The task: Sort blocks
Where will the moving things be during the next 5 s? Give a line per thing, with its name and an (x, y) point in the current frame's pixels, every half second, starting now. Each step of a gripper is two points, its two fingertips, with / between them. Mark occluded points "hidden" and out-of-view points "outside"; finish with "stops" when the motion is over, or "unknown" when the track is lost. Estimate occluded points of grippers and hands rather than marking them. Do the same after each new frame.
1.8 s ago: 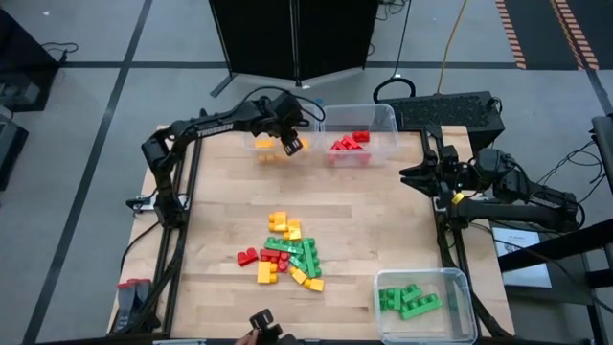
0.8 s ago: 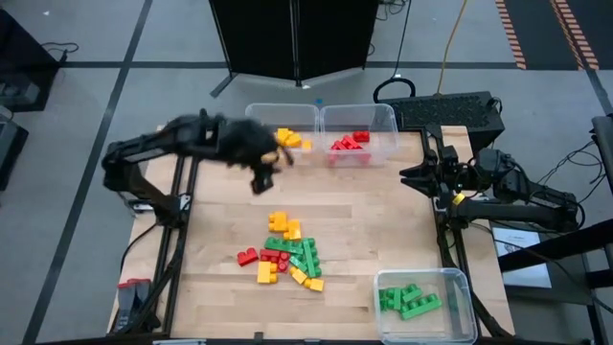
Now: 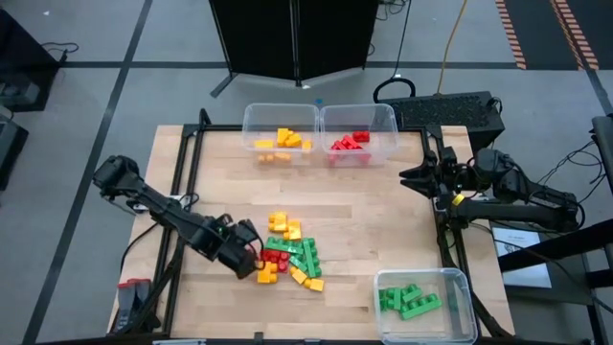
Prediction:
red block: hidden (247, 257) (250, 257) (253, 255) (255, 253) (274, 217) (302, 174) (330, 143) (348, 129) (352, 142) (352, 144)
robot's left gripper: (244, 241)/(250, 254) (243, 248)/(249, 260) (245, 251)/(251, 263) (247, 257)/(252, 266) (246, 253)/(249, 259) (261, 217)/(266, 222) (307, 141)/(312, 145) (331, 122)/(336, 127) (346, 123)/(351, 127) (340, 126)/(349, 135) (349, 123)/(356, 137)

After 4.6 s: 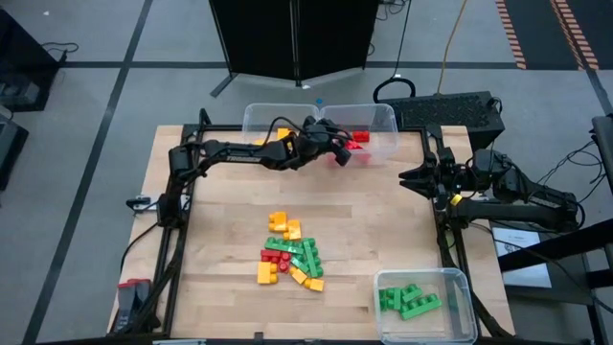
yellow block: (278, 221) (278, 221) (278, 221) (278, 221) (278, 221) (283, 221) (286, 217) (286, 209) stops
yellow block: (292, 229) (292, 229) (292, 229) (292, 229) (292, 229) (298, 228) (302, 226) (302, 221) stops
robot's left gripper: (340, 126)/(349, 135) (344, 136)/(348, 152) (297, 221)/(297, 237) (287, 218)/(290, 232) (271, 206)/(282, 214) (275, 216)/(287, 221) (276, 198)/(287, 204) (277, 196)/(288, 202) (287, 198)/(298, 203) stops

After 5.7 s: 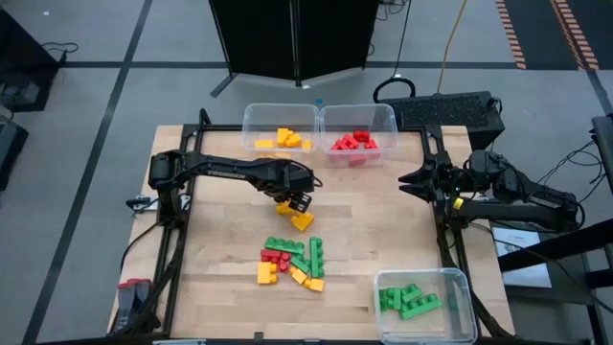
yellow block: (284, 206) (284, 206) (284, 205) (285, 206) (287, 207) (289, 206) (299, 199) hidden hidden (286, 122) (288, 133)
robot's left gripper: (282, 194)/(294, 201) (290, 195)/(301, 204) (282, 194)/(300, 206) (274, 197)/(296, 202) (276, 208)/(297, 213) (280, 207)/(293, 211) (291, 199)/(304, 203) (325, 170)/(338, 175) (296, 128)/(310, 134) (283, 116)/(296, 121) (279, 122)/(295, 129)

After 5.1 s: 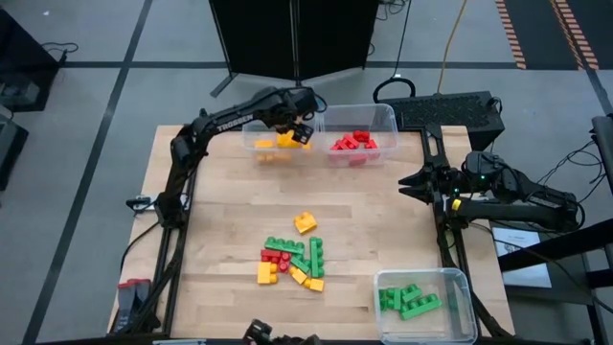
yellow block: (306, 222) (306, 222) (306, 224) (307, 223) (309, 219) (312, 215) (306, 172) (337, 192) stops
robot's left gripper: (279, 125)/(295, 133) (299, 139)/(313, 155) (306, 194)/(315, 213) (303, 213)/(311, 231) (304, 221)/(310, 236) (313, 205)/(318, 216) (288, 118)/(300, 127) (288, 115)/(299, 124) (332, 158)/(339, 171) (340, 176)/(347, 193) (343, 176)/(352, 192)

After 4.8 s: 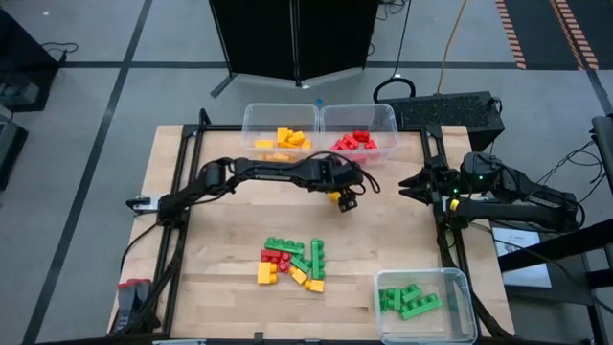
yellow block: (337, 194) hidden hidden hidden (335, 196) (335, 198) (334, 199) hidden hidden (275, 107) (275, 125)
robot's left gripper: (345, 174)/(352, 191) (325, 190)/(335, 206) (318, 198)/(328, 214) (337, 186)/(332, 205) (342, 189)/(333, 205) (339, 190)/(330, 206) (335, 195)/(328, 209) (337, 194)/(333, 205) (341, 161)/(341, 176) (287, 91)/(296, 102) (276, 121)/(284, 130)

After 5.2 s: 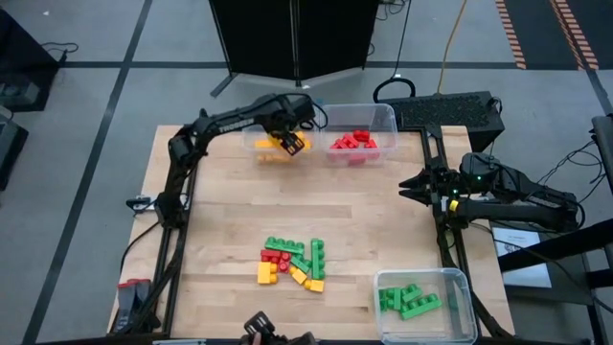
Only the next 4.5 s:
yellow block: (276, 137) (282, 137) (289, 141) stops
long green block: (284, 245) (284, 245) (284, 245) (284, 245) (284, 245) (284, 245) (280, 243) (275, 240) stops
long green block: (318, 259) (318, 259) (318, 259) (318, 259) (318, 259) (318, 259) hidden hidden (298, 237) (296, 239)
small green block: (301, 263) (301, 263) (301, 263) (301, 263) (301, 263) (301, 263) hidden hidden (285, 249) (285, 249)
red block: (270, 256) (270, 256) (270, 256) (270, 256) (270, 256) (270, 256) (266, 256) (260, 257) stops
red block: (284, 262) (284, 262) (284, 262) (284, 262) (284, 262) (284, 262) (281, 261) (276, 260) stops
robot's left gripper: (277, 130)/(285, 140) (279, 127)/(291, 137) (290, 135)/(300, 150) (293, 197)/(296, 219) (308, 220)/(313, 239) (317, 218)/(331, 227) (318, 237)/(334, 244) (319, 248)/(334, 254) (298, 216)/(310, 224) (306, 216)/(303, 231)

